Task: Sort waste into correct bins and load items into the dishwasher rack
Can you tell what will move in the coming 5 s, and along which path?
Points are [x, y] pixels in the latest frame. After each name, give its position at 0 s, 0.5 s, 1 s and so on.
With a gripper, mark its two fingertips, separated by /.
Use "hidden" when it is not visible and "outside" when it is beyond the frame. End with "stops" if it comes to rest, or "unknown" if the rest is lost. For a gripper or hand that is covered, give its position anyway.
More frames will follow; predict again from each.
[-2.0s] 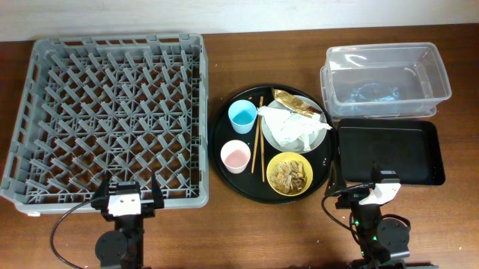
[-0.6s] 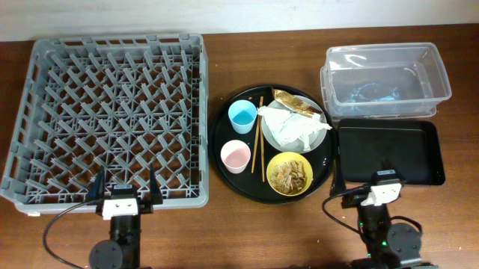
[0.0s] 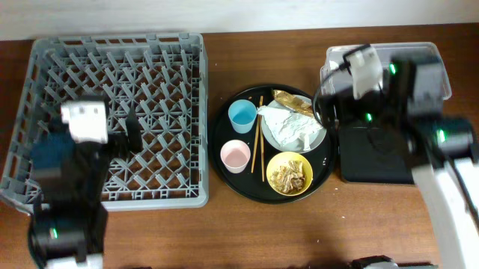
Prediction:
crumpled white napkin: [293, 126] [293, 127] [295, 124] [320, 109] [359, 86] [369, 81] stops
gold wrapper: [296, 103] [296, 103] hidden hidden [301, 99] [301, 99] [300, 102] [308, 101] [353, 73] [365, 82] [368, 84]
robot's left gripper: [80, 106]/[131, 107] [105, 100]/[146, 101] stops
robot's right gripper: [312, 99]/[350, 83] [276, 118]/[299, 105] [285, 123]/[291, 120] [298, 64]/[299, 64] [366, 59]/[392, 72] [284, 82]/[308, 73] [290, 110]/[312, 100] [292, 120]/[307, 114] [327, 55]/[327, 55] [342, 60]/[370, 74] [269, 131]/[295, 130]

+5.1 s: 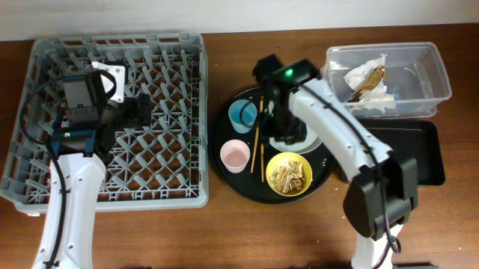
yellow bowl: [290, 174] [292, 174] [302, 148] [353, 132] [370, 121] [358, 127] [326, 148] [297, 167] stops
food scraps: [289, 177] [291, 177] [302, 152] [359, 142] [369, 150] [368, 155] stops
pink cup: [235, 156] [235, 156] [236, 157] [236, 157] [236, 157] [236, 157] [237, 158] [239, 160] [239, 160] [239, 153] [237, 116]
robot's left gripper: [105, 100]/[146, 101] [105, 100]/[146, 101] [105, 100]/[146, 101] [105, 100]/[146, 101] [105, 100]/[146, 101] [105, 100]/[146, 101] [105, 100]/[146, 101] [105, 100]/[146, 101] [105, 100]/[146, 101] [130, 101]/[167, 105] [139, 104]/[172, 101]
robot's right gripper: [266, 145]/[287, 144] [268, 170]/[272, 170] [280, 146]/[281, 146] [361, 120]/[361, 120] [382, 118]/[382, 118] [379, 123]/[379, 123] [294, 158]/[294, 158] [265, 166]/[283, 163] [241, 154]/[259, 151] [245, 157]/[255, 155] [251, 152]/[251, 152]

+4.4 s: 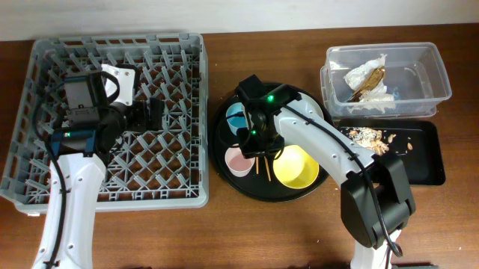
pink cup: [239, 160] [238, 124] [236, 87] [195, 98] [190, 92] [186, 97] [188, 95] [167, 66] [169, 118] [180, 158] [182, 161]
robot's left gripper: [125, 102]/[163, 105] [133, 102]/[169, 104] [189, 96]/[196, 80] [198, 102]/[194, 90] [200, 102]/[197, 92] [190, 100]/[184, 85] [191, 98]/[188, 87] [165, 67]/[167, 64] [150, 113]/[176, 109] [168, 149]/[192, 150] [167, 137]/[197, 138]
robot's right gripper: [244, 156]/[255, 155] [250, 160]/[250, 160] [250, 88]/[250, 88] [207, 96]/[207, 96] [201, 90]/[202, 90] [199, 96]/[200, 96] [195, 94]/[201, 91] [259, 84]/[274, 91] [274, 97]/[301, 101] [276, 101]/[303, 105] [261, 100]/[287, 101]

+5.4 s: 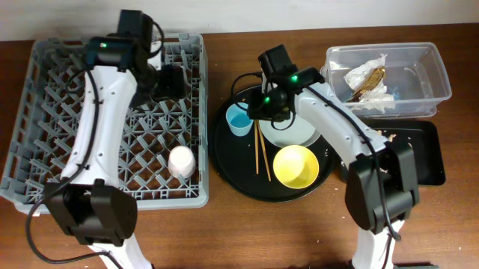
blue cup: [240, 119] [236, 117] [227, 99] [217, 82] [213, 78] [191, 101] [179, 117] [184, 123] stops
robot's left gripper: [153, 98]/[184, 92] [163, 93]/[188, 87] [203, 72]/[212, 70] [218, 70]/[220, 70] [221, 76]/[227, 77] [154, 107]/[179, 106] [165, 114]/[195, 115] [164, 94]/[199, 95] [221, 90]/[254, 95] [248, 106]/[276, 113] [236, 94]/[264, 100]
robot's right gripper: [248, 113]/[261, 115] [248, 116]/[248, 116] [247, 64]/[247, 64] [220, 68]/[220, 68] [222, 60]/[232, 60] [261, 79]/[282, 89] [264, 86]/[287, 94] [269, 91]/[289, 98] [325, 112]/[356, 120] [330, 141]/[354, 150] [310, 166]/[326, 170]

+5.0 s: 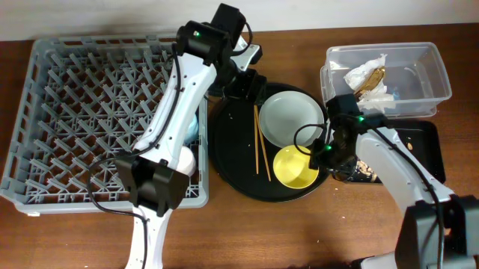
yellow bowl: [296, 167] [286, 166] [281, 165] [281, 165] [275, 158] [244, 121] [212, 83] [174, 45] [152, 46] [164, 50] [177, 66]
robot's left gripper: [236, 94]/[264, 100] [226, 89]/[254, 93] [225, 94]/[253, 97] [240, 115]/[267, 119] [246, 149]/[267, 154] [265, 158]/[270, 159] [259, 140]/[259, 140] [137, 38]/[137, 38] [143, 48]/[143, 48] [155, 54]/[155, 54] [161, 70]/[177, 76]
robot's right gripper: [310, 166]/[326, 170] [291, 170]/[305, 172] [288, 136]/[303, 137] [317, 128]/[331, 133] [330, 127]/[344, 132] [330, 127]/[344, 132] [322, 122]/[355, 134] stops

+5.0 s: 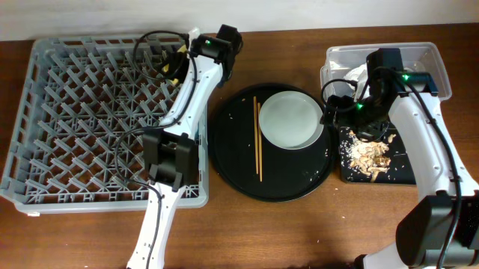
grey plate: [291, 120] [291, 120] [291, 120] [280, 114] [225, 81] [170, 48] [129, 45] [144, 66] [146, 69] stops
wooden chopstick: [256, 135] [256, 135] [256, 135] [256, 135] [256, 134] [256, 134] [256, 134] [256, 134] [256, 134] [248, 133] [231, 108]
robot's left gripper: [161, 70]/[177, 76] [200, 67]/[227, 73] [263, 89]/[282, 98] [268, 104]/[279, 109] [272, 106]/[272, 106] [166, 41]/[166, 41] [109, 40]/[109, 40] [126, 52]/[154, 57] [237, 99]/[256, 104] [245, 117]/[261, 120] [251, 111]/[251, 111]

